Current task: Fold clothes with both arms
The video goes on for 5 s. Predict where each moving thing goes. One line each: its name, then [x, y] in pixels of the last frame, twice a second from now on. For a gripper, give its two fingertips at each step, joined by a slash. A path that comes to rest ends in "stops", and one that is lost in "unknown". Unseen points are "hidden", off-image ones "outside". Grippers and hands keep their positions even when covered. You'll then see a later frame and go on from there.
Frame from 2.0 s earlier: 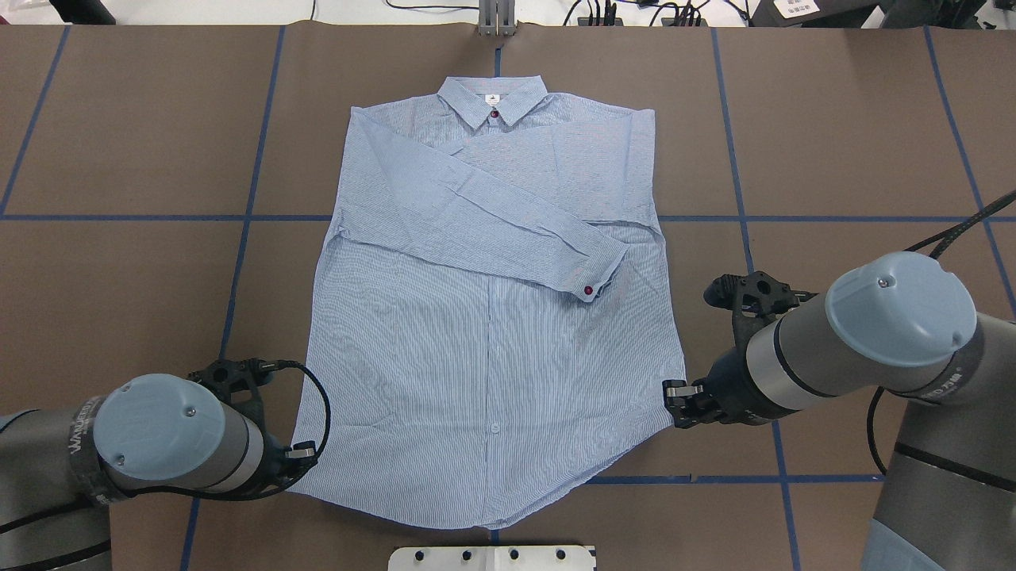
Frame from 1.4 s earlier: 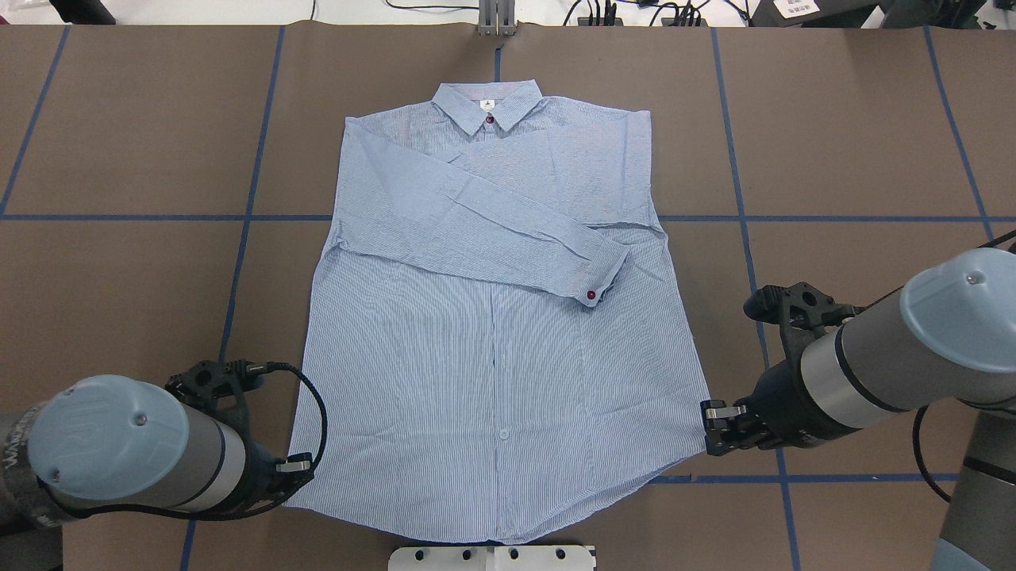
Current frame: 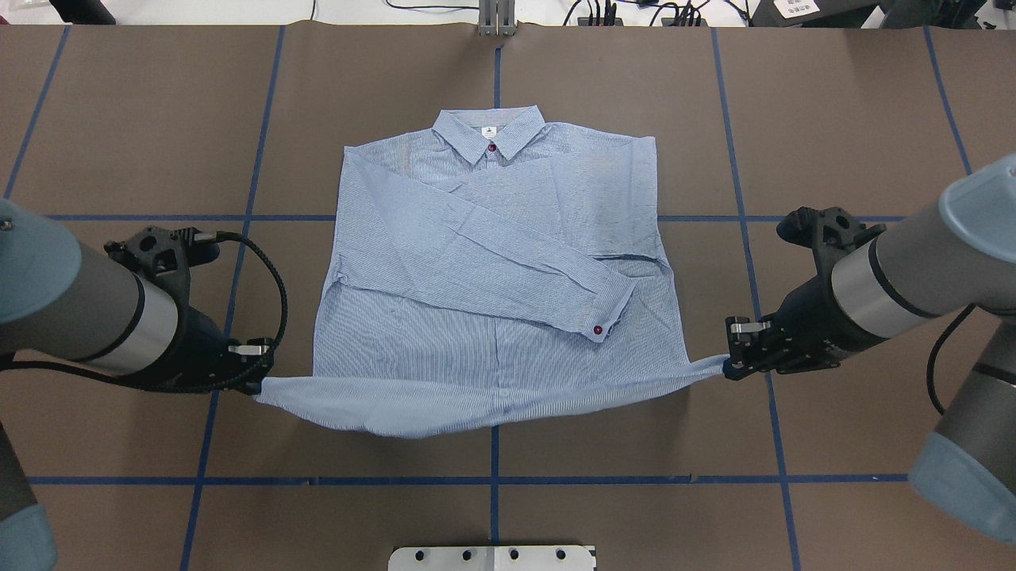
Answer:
light blue striped shirt: [497, 278] [499, 264] [500, 251] [498, 239] [497, 228] [495, 218] stops
robot's left gripper: [258, 384]/[258, 384] [277, 319]/[277, 319] [293, 272]/[293, 272] [283, 197]/[284, 197] [308, 148]/[308, 148] [319, 117]/[319, 117] [316, 120]/[316, 120] [312, 128]/[312, 127] [315, 127]/[316, 127] [292, 128]/[328, 115] [277, 122]/[331, 102]
robot's right gripper: [728, 371]/[729, 372] [725, 281]/[727, 281] [688, 217]/[689, 217] [682, 155]/[683, 155] [659, 121]/[660, 121] [651, 110]/[652, 111] [658, 113]/[659, 114] [659, 124]/[660, 124] [658, 128]/[660, 129] [643, 115]/[685, 130] [639, 157]/[692, 175]

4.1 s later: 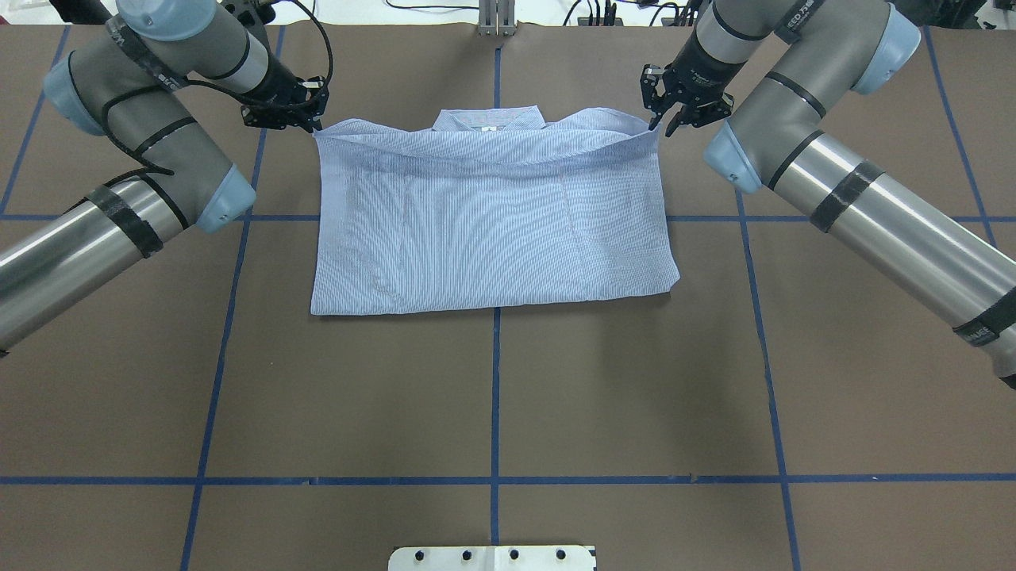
light blue striped shirt: [494, 213] [494, 213] [494, 213] [494, 213] [494, 213] [494, 213] [494, 213] [534, 238] [586, 296] [630, 376] [636, 396]
robot's left gripper: [312, 128]/[319, 126] [286, 126]/[328, 110] [277, 120]/[331, 99] [283, 115]/[339, 91] [281, 118]/[338, 92] [278, 119]/[335, 94] [274, 121]/[331, 95] [273, 121]/[330, 95] [275, 122]/[333, 96] [283, 130]/[341, 104] [303, 171]/[361, 145]
robot's right gripper: [655, 127]/[665, 131] [641, 113]/[690, 131] [638, 183]/[692, 199] [649, 245]/[703, 258] [645, 269]/[697, 280] [647, 281]/[688, 289] [674, 289]/[676, 289] [716, 325]/[717, 325] [764, 429]/[765, 429] [780, 568]/[781, 568] outside

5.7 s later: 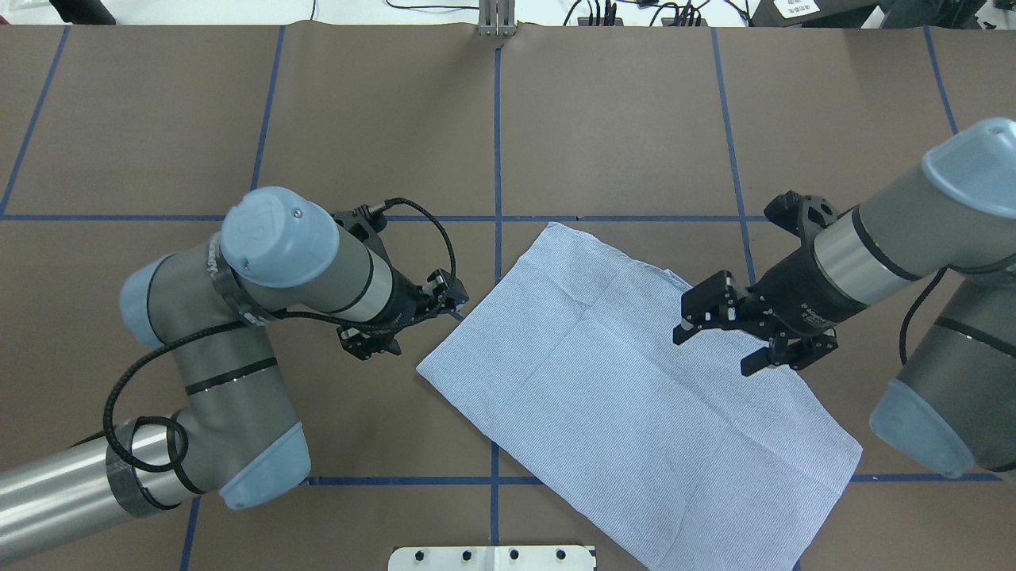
light blue striped shirt: [637, 398] [637, 398] [637, 398] [637, 398] [637, 398] [637, 397] [638, 396] [601, 368] [560, 328] [548, 298] [539, 279]
robot's left gripper: [400, 345]/[456, 314] [410, 355]/[461, 326] [414, 379]/[464, 353] [416, 384]/[461, 360] [414, 377]/[452, 357] [431, 370]/[439, 366] [432, 355]/[433, 354] [410, 264]/[411, 264] [411, 176]/[412, 175] [439, 119]/[440, 118] [443, 102]/[444, 101]
robot's right gripper: [676, 340]/[738, 368] [658, 280]/[718, 309] [656, 274]/[716, 303] [656, 273]/[716, 302] [656, 273]/[716, 302] [659, 275]/[719, 304] [661, 274]/[721, 303] [665, 260]/[725, 291] [669, 248]/[728, 279] stops

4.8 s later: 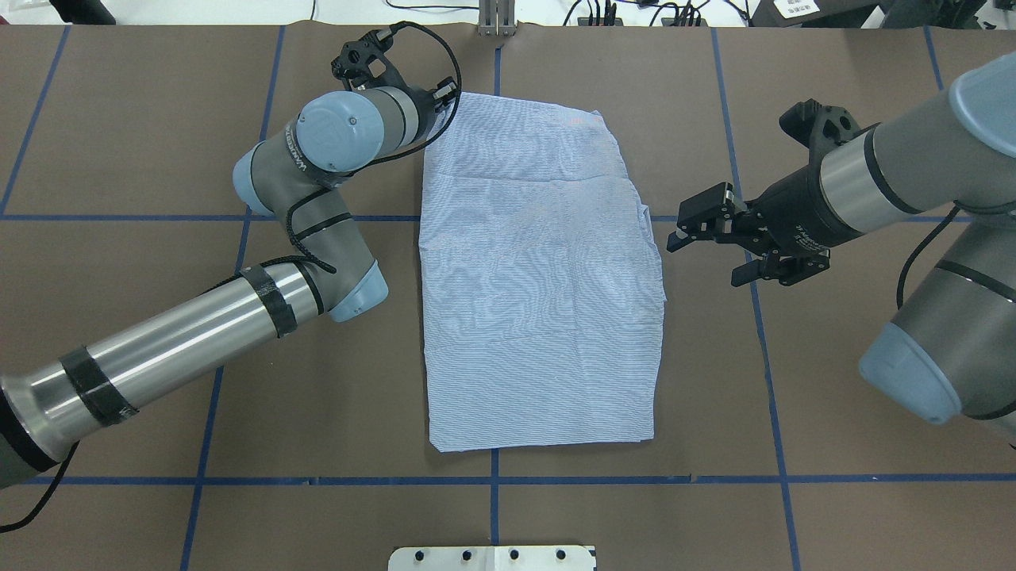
robot's left gripper: [442, 104]/[443, 103] [434, 107]/[452, 95] [391, 166]/[436, 140] [367, 269]/[415, 241] [398, 410]/[446, 374] [412, 456]/[455, 423] [430, 451]/[458, 429] [437, 445]/[455, 431] [443, 423]/[447, 421] [445, 409]/[446, 408] [442, 404]/[443, 403]
robot's right gripper: [670, 246]/[730, 277] [669, 246]/[728, 277] [658, 235]/[717, 266] [655, 223]/[713, 254] [657, 220]/[715, 250] [656, 220]/[714, 251] [656, 221]/[714, 251] [658, 221]/[716, 251] [654, 227]/[712, 256] [634, 266]/[694, 290] [615, 343]/[676, 362]

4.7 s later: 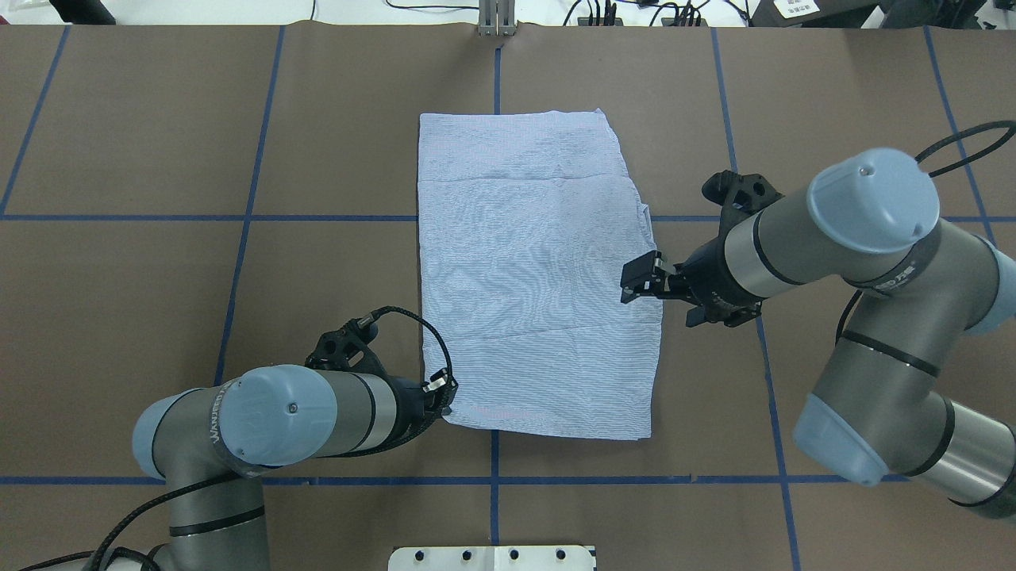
robot's right gripper: [626, 298]/[685, 319] [608, 374]/[669, 391] [604, 428]/[664, 443] [604, 437]/[665, 451] [607, 437]/[666, 451] [613, 436]/[660, 447] [622, 431]/[654, 438] [626, 421]/[653, 429] [628, 421]/[647, 426] [626, 414]/[627, 414] [623, 414]/[625, 414]

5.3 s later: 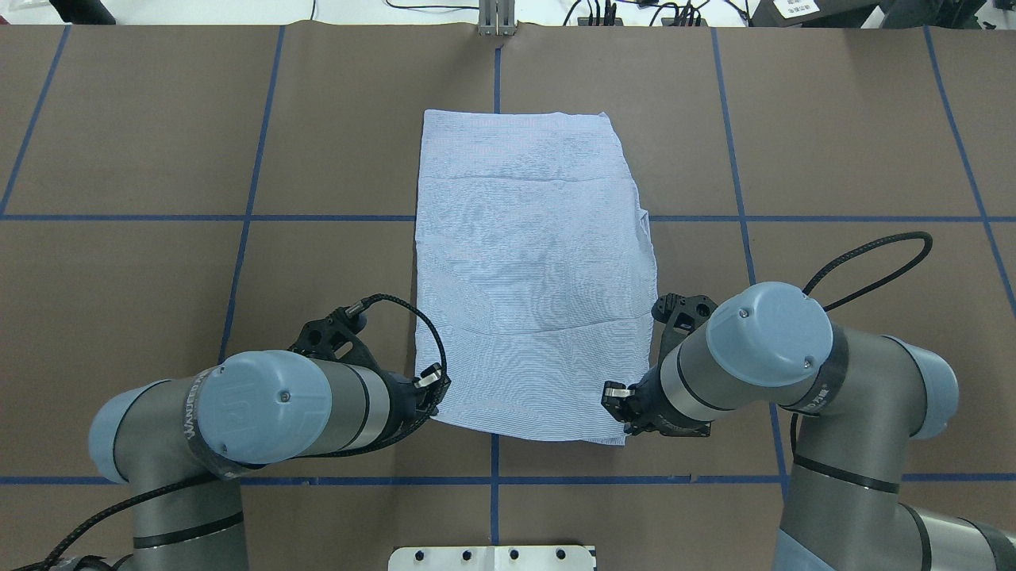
robot's left gripper: [431, 407]/[432, 406] [431, 428]/[432, 427] [436, 437]/[437, 436] stops
robot's right gripper: [629, 425]/[631, 425] [632, 434]/[636, 434] [603, 415]/[643, 434] [582, 411]/[635, 451] [576, 418]/[624, 463] [580, 422]/[627, 466] [581, 424]/[625, 466] [588, 436]/[608, 454] [587, 436]/[604, 451] [580, 428]/[614, 460] [576, 427]/[611, 460]

